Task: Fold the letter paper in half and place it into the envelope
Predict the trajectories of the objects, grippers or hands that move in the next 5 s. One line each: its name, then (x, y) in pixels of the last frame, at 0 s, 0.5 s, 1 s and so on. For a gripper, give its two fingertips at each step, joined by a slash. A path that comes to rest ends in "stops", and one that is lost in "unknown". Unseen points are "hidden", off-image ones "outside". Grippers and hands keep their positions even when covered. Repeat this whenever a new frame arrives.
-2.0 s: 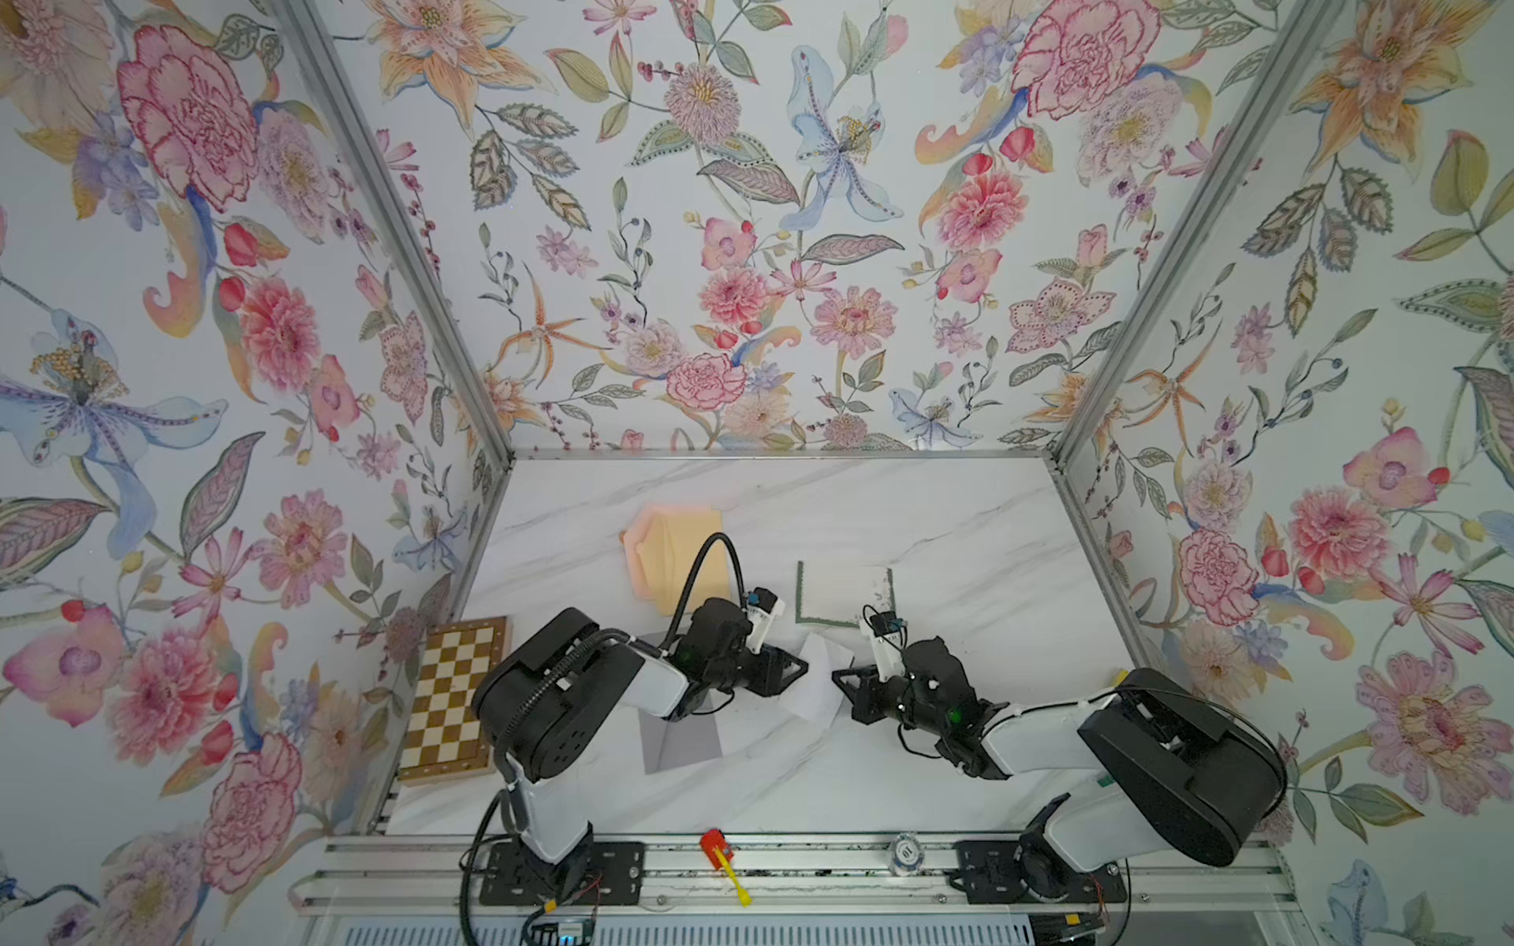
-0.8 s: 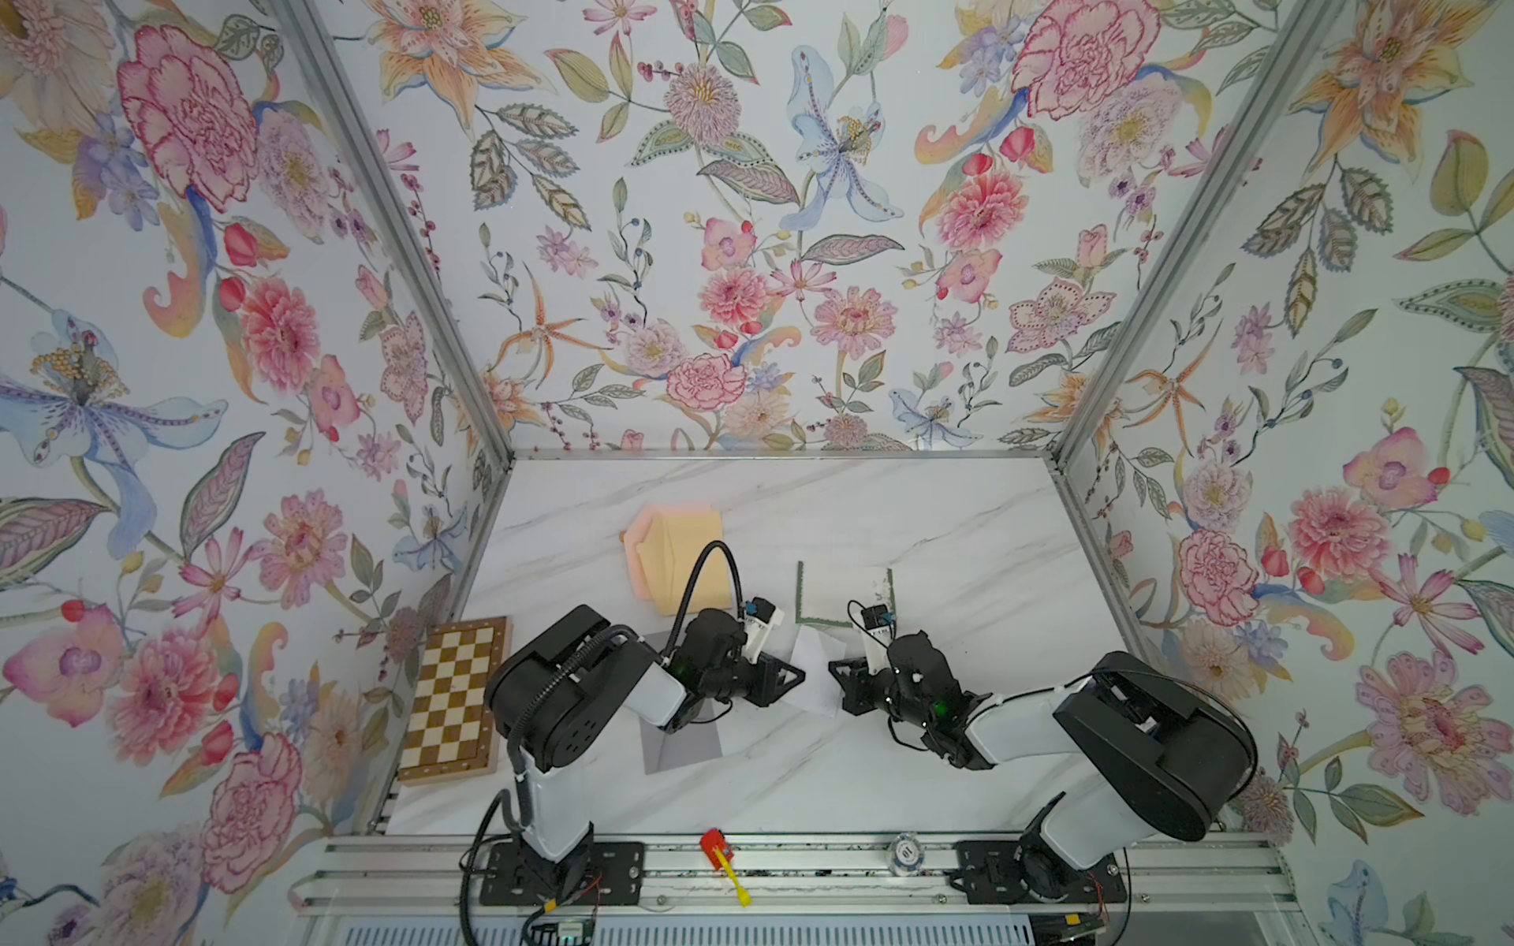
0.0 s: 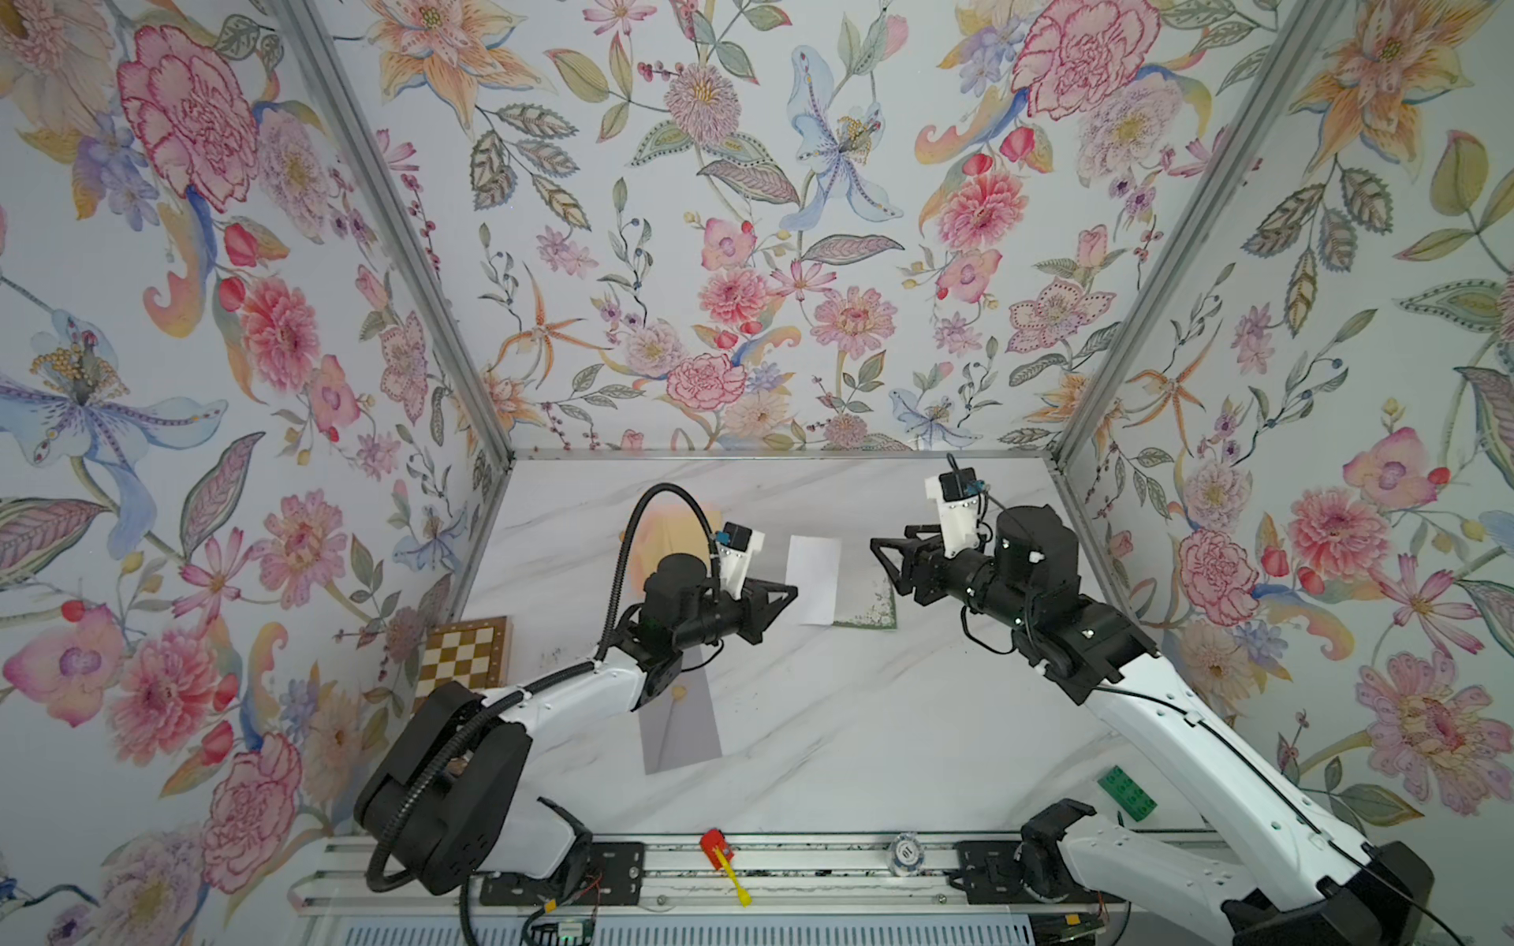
white letter paper: (811, 579) (810, 561) (808, 542) (807, 523) (805, 524) (809, 522) (811, 527) (811, 537) (815, 540) (818, 549) (820, 559)
left gripper: (797, 589)/(795, 596) (796, 572)/(793, 579) (794, 556)/(792, 563) (792, 539)/(790, 546) (791, 541)/(788, 548) (748, 542)/(747, 550) (701, 555)/(699, 568) (669, 577)/(665, 596) stops
right gripper: (871, 539)/(894, 584) (850, 535)/(867, 568) (830, 531)/(839, 553) (809, 527)/(811, 537) (809, 522)/(811, 532) (813, 519)/(814, 528) (815, 524)/(816, 533) (814, 534)/(816, 542) (819, 536)/(820, 545) (822, 544)/(822, 553) (824, 555)/(824, 563)

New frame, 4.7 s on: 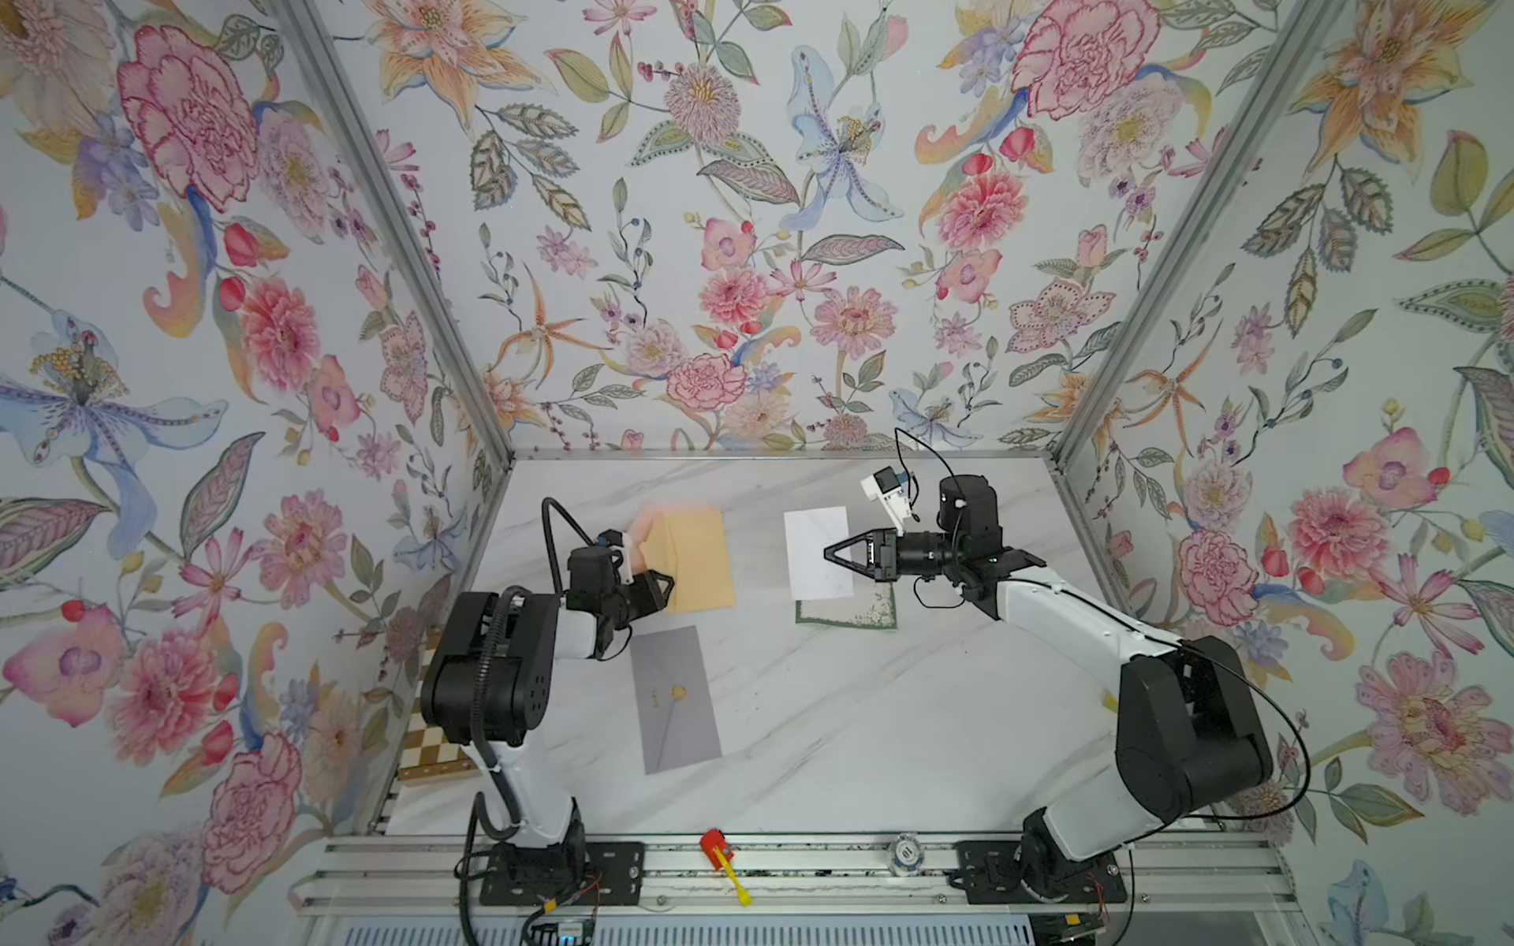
white letter paper: (818, 553) (820, 564) (824, 569) (831, 560) (808, 576) (809, 611) (805, 626) stops
yellow envelope: (688, 561) (688, 557) (687, 547) (695, 534) (728, 557) (769, 610) (783, 623) (788, 626) (791, 629) (792, 636) (795, 644)
left gripper: (674, 577)/(669, 589) (667, 574)/(664, 586) (664, 562)/(661, 573) (673, 539)/(670, 548) (701, 550)/(698, 557) (745, 591)/(740, 597) (760, 606)/(756, 612) (766, 611)/(763, 617) (772, 615)/(768, 622) (778, 622)/(774, 627) (781, 630)/(777, 637)
right gripper: (823, 549)/(823, 558) (825, 559)/(825, 567) (829, 563)/(829, 572) (840, 557)/(843, 567) (834, 578)/(836, 587) (831, 599)/(833, 610) (822, 608)/(825, 620) (809, 613)/(814, 626) (805, 612)/(811, 626) (818, 605)/(823, 620) (809, 618)/(817, 632)

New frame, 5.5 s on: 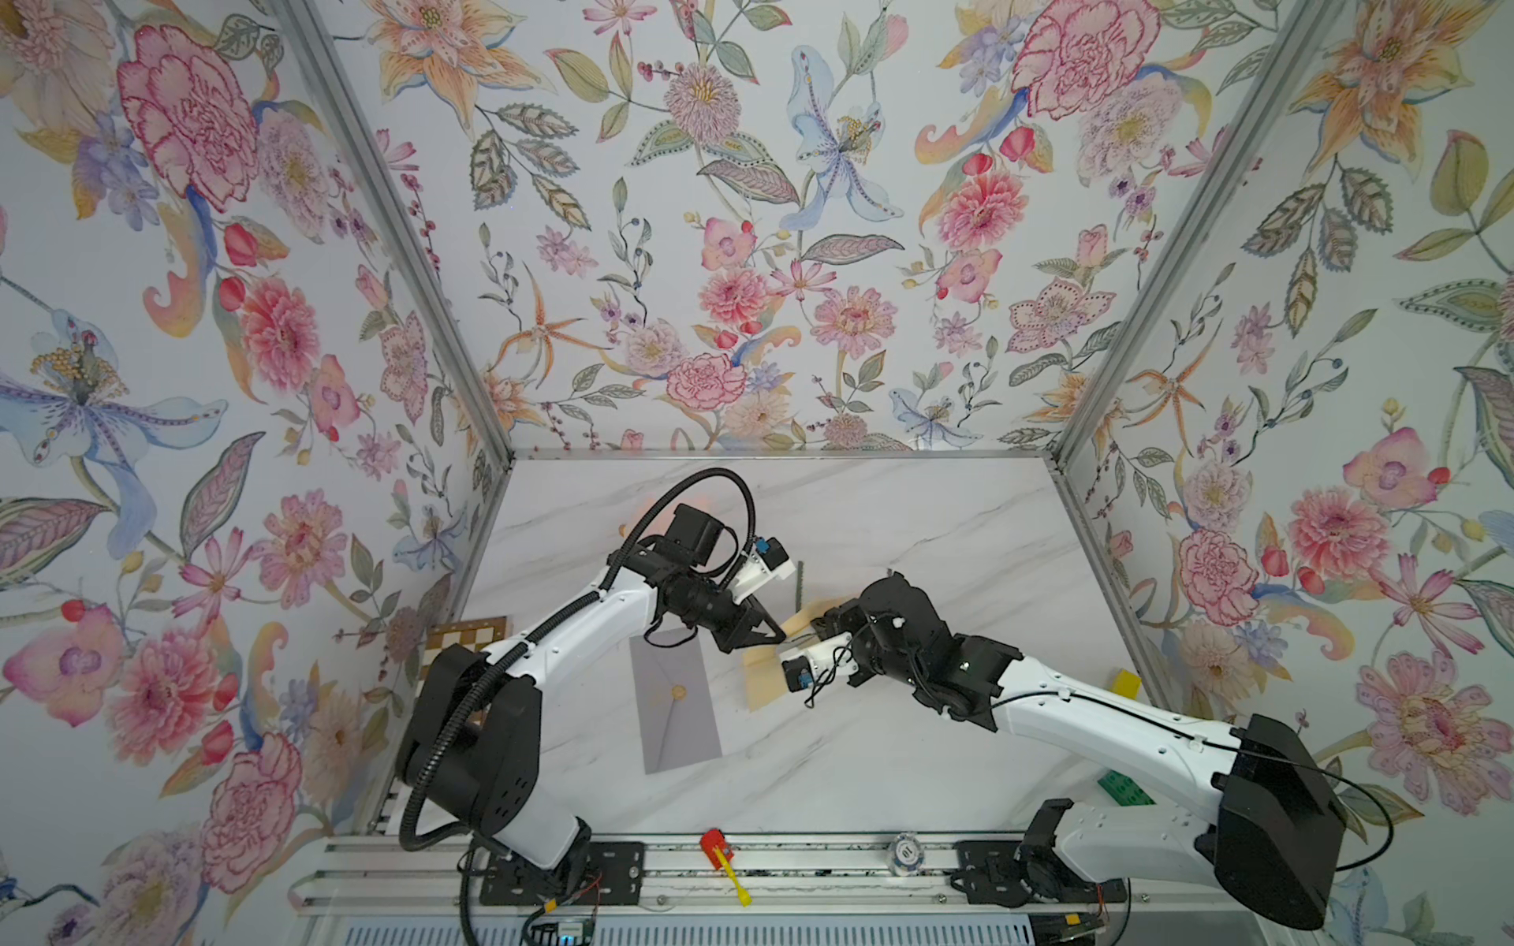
yellow envelope: (797, 650) (799, 644) (801, 644) (802, 646) (801, 653) (800, 661) (797, 659) (794, 664) (792, 681) (790, 698) (786, 700)
left gripper: (785, 636)/(781, 641) (787, 634)/(783, 641) (789, 636)/(784, 643) (790, 639)/(785, 646) (790, 643)/(785, 649) (790, 647)/(785, 652) (779, 649)/(775, 655) (769, 654)/(764, 661) (763, 664)/(758, 671) stops
right gripper: (811, 622)/(818, 634) (827, 614)/(832, 630) (831, 616)/(836, 632) (833, 620)/(837, 636) (832, 623)/(838, 658) (831, 626)/(840, 679) (841, 635)/(833, 685) (845, 644)/(828, 683) (835, 653)/(829, 678) (826, 662)/(830, 672) (821, 675)/(825, 684)

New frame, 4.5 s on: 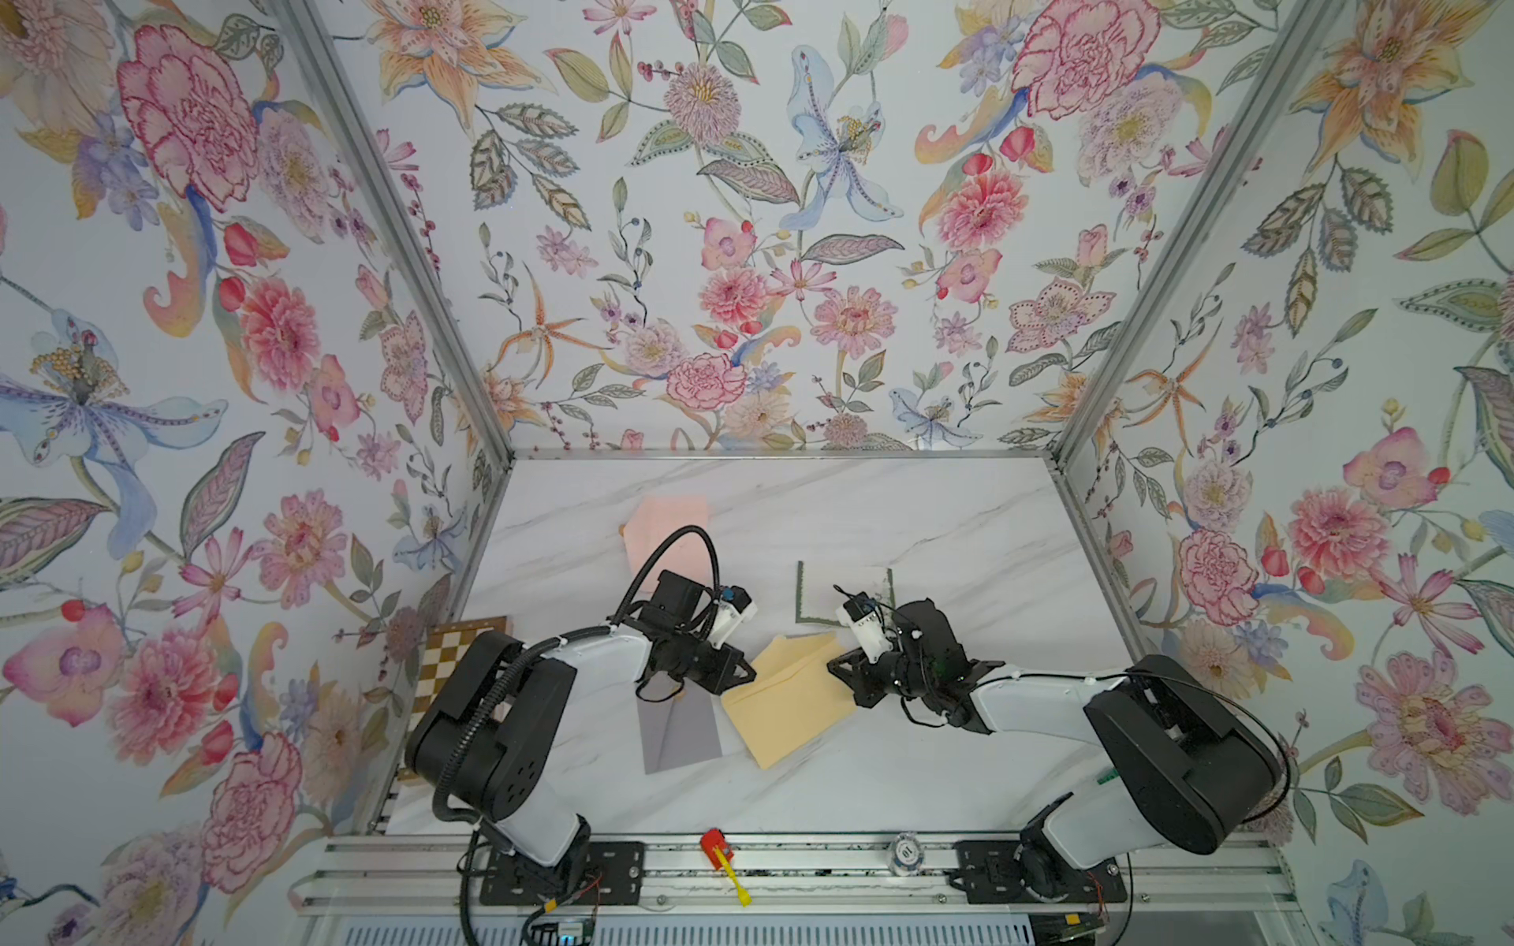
left gripper: (757, 674)/(752, 681) (754, 671)/(749, 678) (739, 661)/(735, 668) (721, 651)/(718, 658) (737, 657)/(732, 666) (762, 659)/(755, 671) (782, 674)/(777, 682) stops
right gripper: (826, 662)/(830, 672) (821, 676)/(824, 685) (817, 682)/(820, 691) (814, 678)/(818, 687) (814, 676)/(818, 685) (816, 673)/(818, 683) (814, 672)/(816, 681) (814, 674)/(817, 683) (804, 676)/(806, 687) stops

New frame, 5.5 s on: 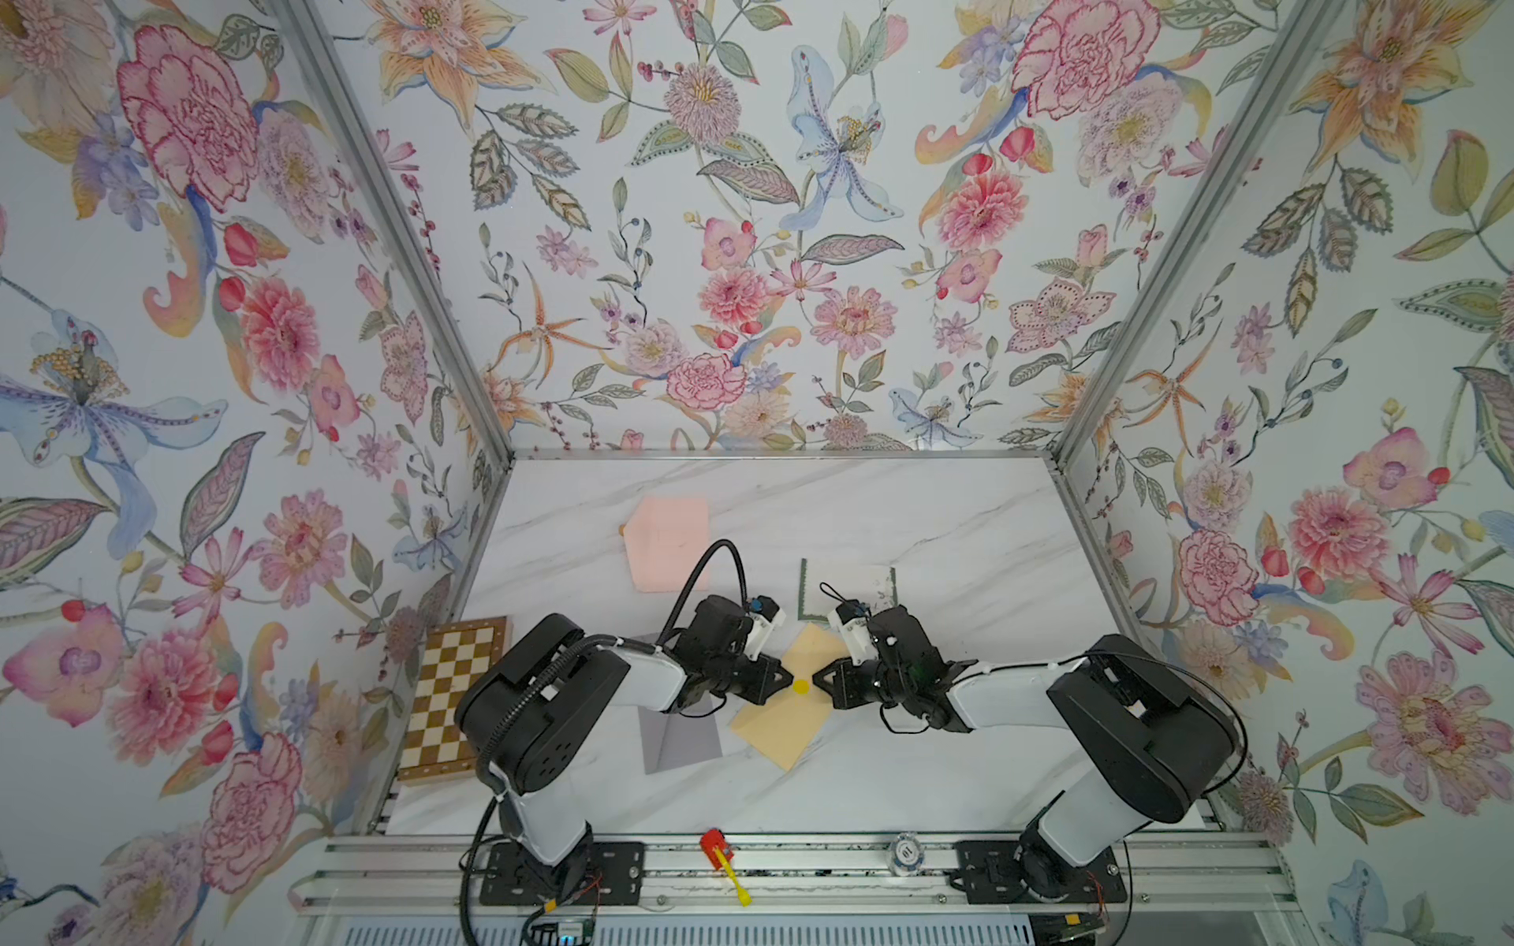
left gripper: (792, 676)/(788, 683) (792, 676)/(788, 683) (792, 676)/(788, 683) (792, 676)/(788, 683) (788, 669)/(784, 676) (778, 649)/(773, 657) (755, 625)/(752, 632) (761, 612)/(758, 619) (775, 602)/(771, 609) (784, 596)/(781, 603) (791, 596)/(786, 603)
right gripper: (811, 674)/(814, 683) (800, 679)/(804, 688) (795, 676)/(797, 686) (804, 684)/(806, 693) (817, 681)/(819, 690) (836, 661)/(838, 671) (857, 622)/(859, 631) (861, 605)/(863, 614) stops

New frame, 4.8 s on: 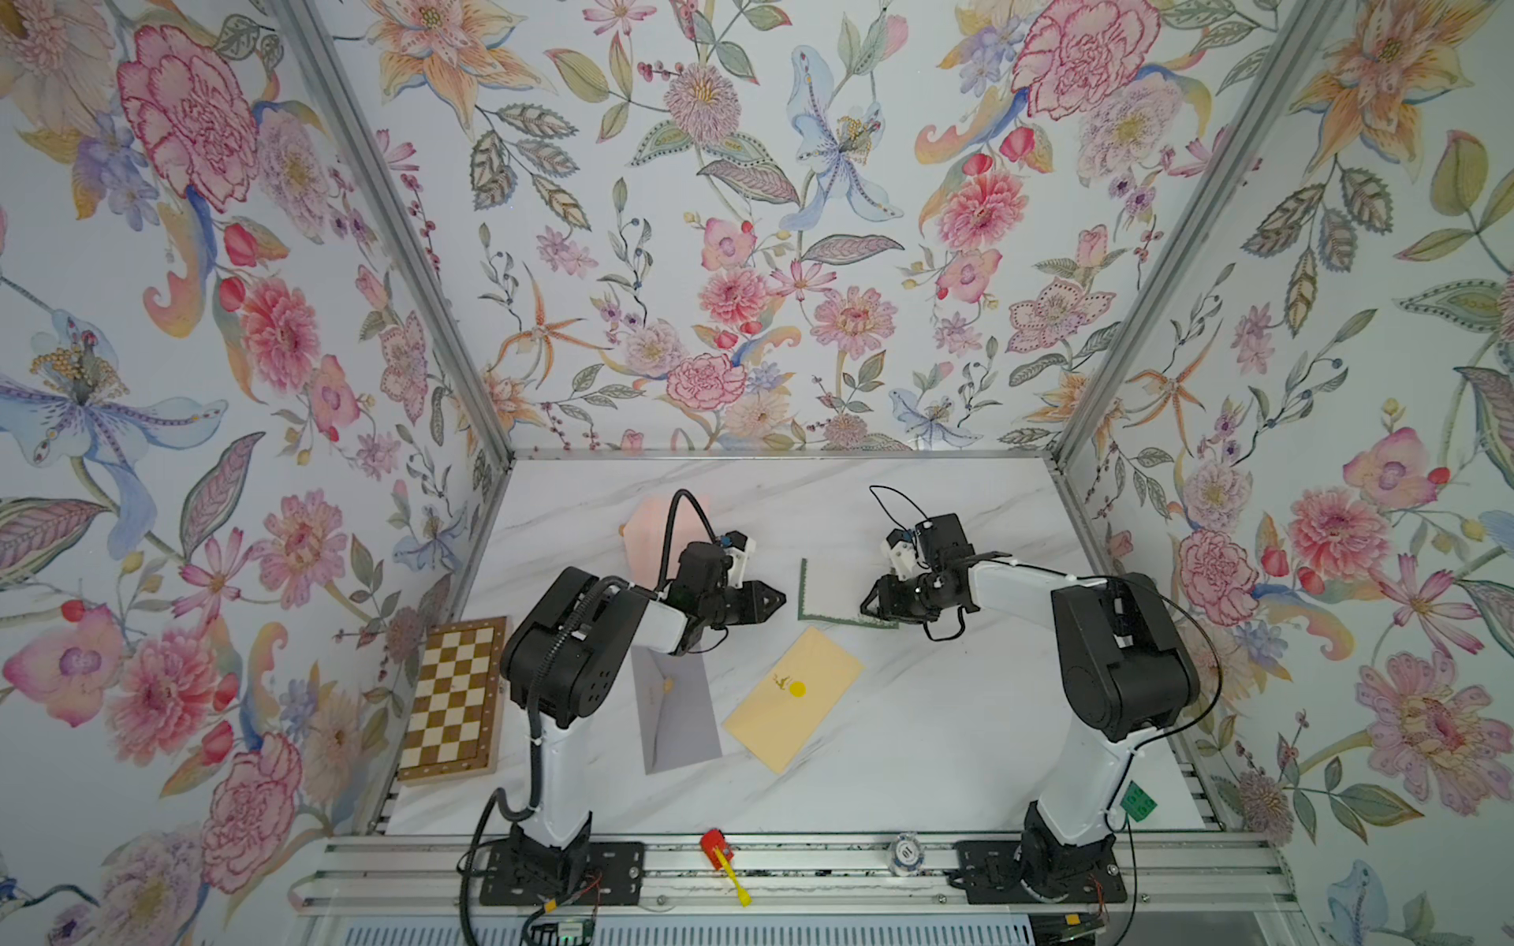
left gripper: (788, 596)/(783, 603) (795, 596)/(790, 603) (805, 589)/(800, 598) (813, 587)/(809, 596) (822, 586)/(817, 595) (826, 584)/(821, 591) (818, 584)/(814, 594) (816, 582)/(811, 591) (808, 583)/(803, 592) (801, 589)/(796, 596) (797, 598)/(792, 605)

